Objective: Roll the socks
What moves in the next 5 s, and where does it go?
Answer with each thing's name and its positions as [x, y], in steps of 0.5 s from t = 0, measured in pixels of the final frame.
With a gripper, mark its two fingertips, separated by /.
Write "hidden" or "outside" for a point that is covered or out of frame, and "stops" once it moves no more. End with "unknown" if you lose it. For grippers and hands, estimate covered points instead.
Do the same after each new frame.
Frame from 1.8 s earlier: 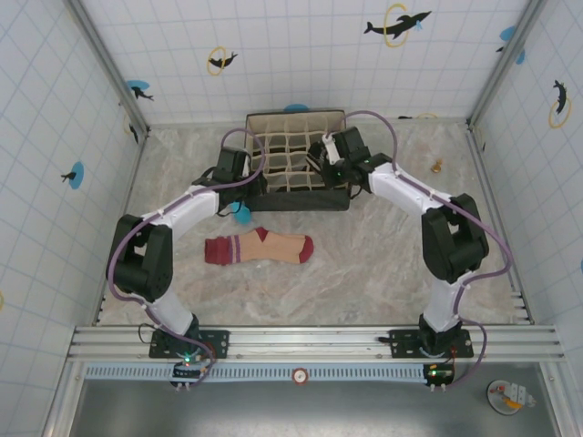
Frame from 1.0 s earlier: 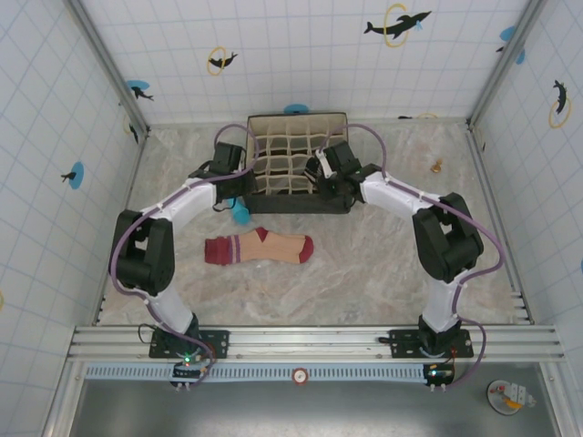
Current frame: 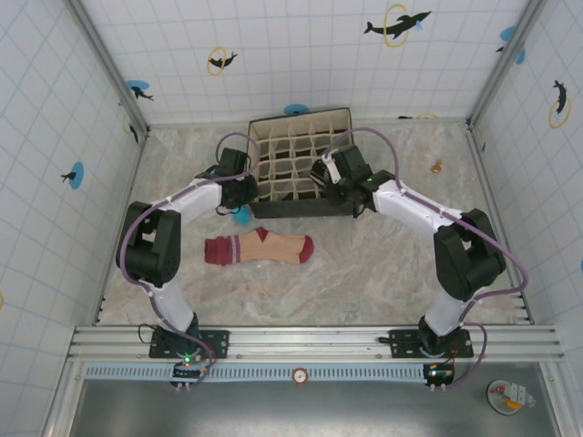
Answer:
rolled black and white sock: [322, 173] [318, 187] [318, 187] [319, 187] [321, 188] [322, 188] [323, 188] [325, 190] [326, 188] [328, 179] [330, 178]
robot's right gripper: [331, 188]/[336, 186] [331, 204]/[335, 201] [332, 202]/[336, 200] [324, 205]/[338, 199] [323, 209]/[341, 200] [326, 207]/[342, 199] [331, 207]/[332, 206] [329, 205]/[342, 200] [326, 207]/[348, 199] [329, 193]/[347, 189] [339, 183]/[347, 183]

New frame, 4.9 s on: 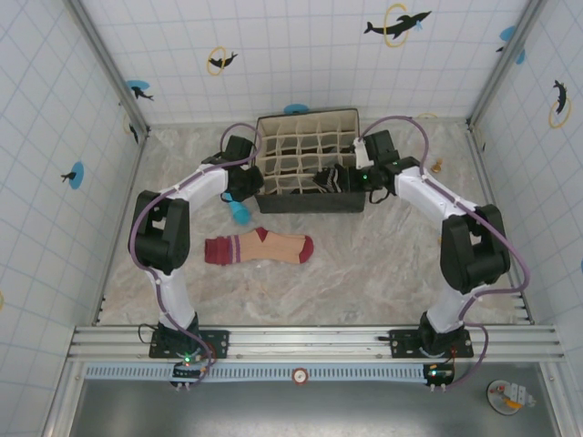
tan and red sock: [259, 248] [259, 248] [259, 248] [259, 248] [259, 248] [259, 248] [259, 248] [259, 248] [259, 248] [285, 241] [311, 231]
rolled black and white sock: [330, 178] [330, 177] [331, 175] [334, 173] [338, 170] stops
fabric divider box: [309, 162] [308, 160] [308, 158] [311, 155] [313, 151] stops
robot's left gripper: [257, 190]/[258, 190] [257, 190]/[258, 190] [259, 189]/[260, 189] [263, 188]/[263, 188] [264, 178]/[265, 178] [253, 178]/[277, 166] [237, 195]/[263, 182] [222, 239]/[248, 226] [217, 253]/[243, 239] [217, 264]/[243, 250] [235, 264]/[256, 251]
robot's right gripper: [340, 183]/[349, 182] [332, 192]/[339, 191] [333, 170]/[339, 170] [318, 171]/[321, 171] [336, 173]/[339, 173] [329, 157]/[345, 158] [325, 207]/[344, 205] [309, 250]/[326, 248] [298, 245]/[309, 245] [326, 238]/[327, 238] [368, 228]/[375, 227]

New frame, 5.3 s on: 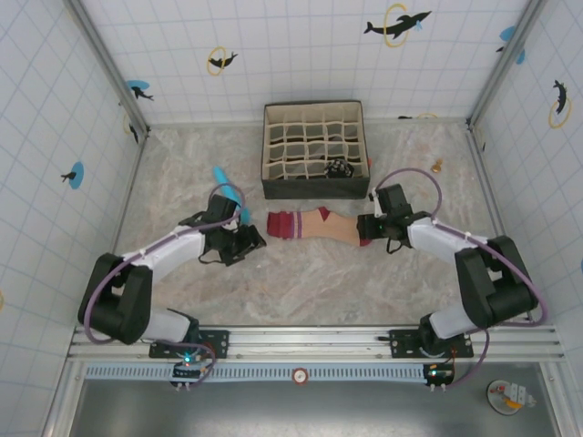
tan and red sock: [320, 226] [320, 226] [320, 226] [332, 234] [335, 239] [333, 239] [332, 237] [333, 237] [335, 235] [342, 231] [348, 228]
robot's left gripper: [245, 256]/[264, 244] [261, 218]/[271, 214] [272, 225]/[273, 225] [287, 254]/[287, 254] [288, 274]/[308, 265] [268, 265]/[295, 251] [255, 260]/[281, 247] [253, 265]/[280, 252] [257, 264]/[281, 252] [263, 264]/[284, 253] [269, 267]/[289, 257]
robot's right gripper: [358, 226]/[382, 223] [355, 229]/[380, 227] [350, 244]/[375, 242] [345, 258]/[368, 250] [332, 283]/[349, 267] [314, 294]/[325, 276] [301, 291]/[308, 279] [296, 276]/[299, 273] [300, 264]/[300, 264] [308, 257]/[308, 256] [322, 255]/[323, 255]

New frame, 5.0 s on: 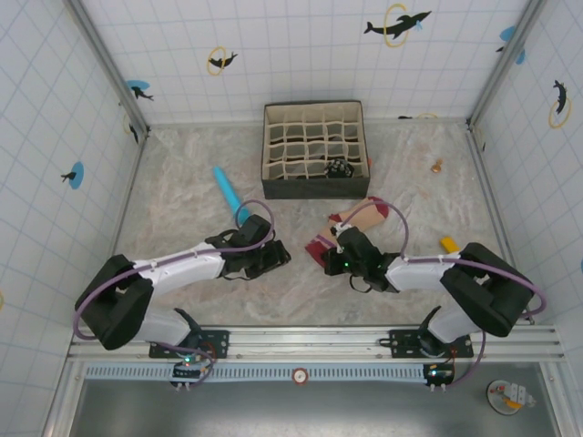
tan and red sock: [348, 228] [355, 225] [358, 223] [359, 223] [359, 224] [358, 225] [349, 228] [341, 235] stops
robot's left gripper: [269, 267]/[289, 257] [297, 252]/[312, 246] [317, 244]/[324, 241] [319, 247]/[333, 241] [320, 246]/[328, 242] [324, 243]/[324, 243] [309, 246]/[309, 246] [301, 255]/[302, 255] [300, 258]/[301, 257] [294, 261]/[299, 259] [280, 251]/[299, 242]
robot's right gripper: [322, 255]/[322, 255] [334, 251]/[334, 251] [335, 251]/[335, 251] [336, 251]/[336, 251] [336, 251]/[336, 251] [335, 251]/[339, 251] [320, 261]/[335, 250] [315, 285]/[328, 266] [308, 277]/[316, 262] [309, 270]/[310, 269] [313, 267]/[314, 266]

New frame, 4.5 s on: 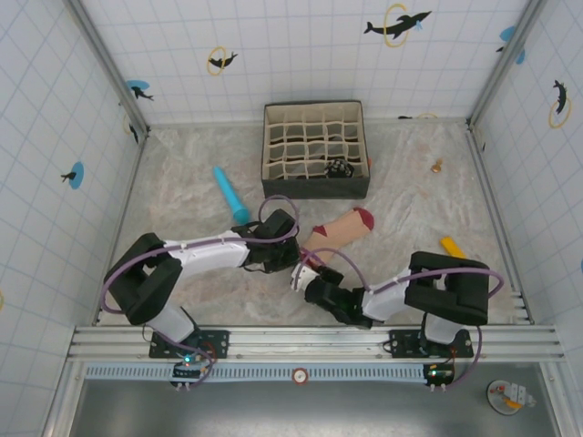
tan and red sock: [335, 234] [339, 232] [343, 231] [346, 230] [349, 229] [351, 229] [347, 232] [345, 237] [344, 239] [336, 240] [327, 240]
robot's left gripper: [294, 261]/[300, 259] [280, 251]/[299, 242] [292, 255]/[304, 250] [303, 254]/[311, 251] [308, 251]/[316, 247] [317, 246]/[319, 245] [311, 247]/[313, 246] [307, 250]/[309, 249] [302, 253]/[304, 252] [296, 255]/[298, 255] [280, 250]/[297, 243]
robot's right gripper: [309, 270]/[310, 269] [313, 267]/[314, 266] [318, 259]/[319, 259] [322, 256]/[323, 256] [323, 255]/[323, 255] [323, 254]/[324, 254] [326, 252]/[334, 255] [317, 268]/[329, 258] [312, 276]/[322, 262] [303, 268]/[307, 260] [297, 268]/[299, 266]

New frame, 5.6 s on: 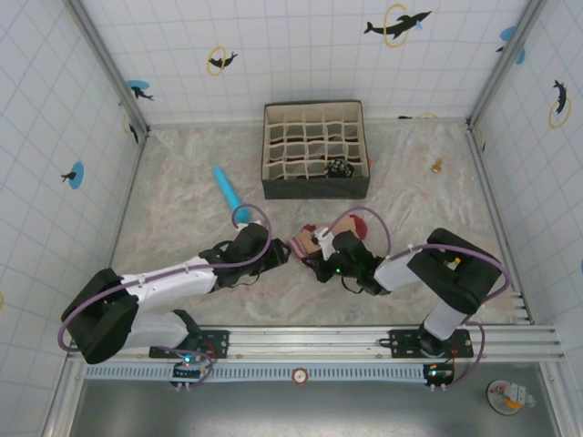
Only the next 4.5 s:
tan and red sock: [330, 236] [329, 236] [331, 235] [332, 235] [330, 237] [332, 240] [333, 241] [335, 240] [336, 239] [340, 244]
robot's left gripper: [273, 256]/[289, 249] [285, 252]/[296, 247] [293, 250]/[303, 245] [299, 247]/[299, 246] [295, 252]/[296, 251] [295, 257]/[296, 257] [295, 258]/[296, 258] [279, 261]/[296, 253] [277, 255]/[292, 246] [279, 254]/[294, 245]
robot's right gripper: [304, 259]/[306, 258] [306, 255]/[308, 255] [307, 254]/[308, 254] [310, 253]/[317, 255] [296, 275]/[310, 259] [301, 276]/[310, 259] [299, 265]/[301, 261] [300, 263]/[302, 261] [307, 256]/[309, 254] [316, 258]/[318, 258]

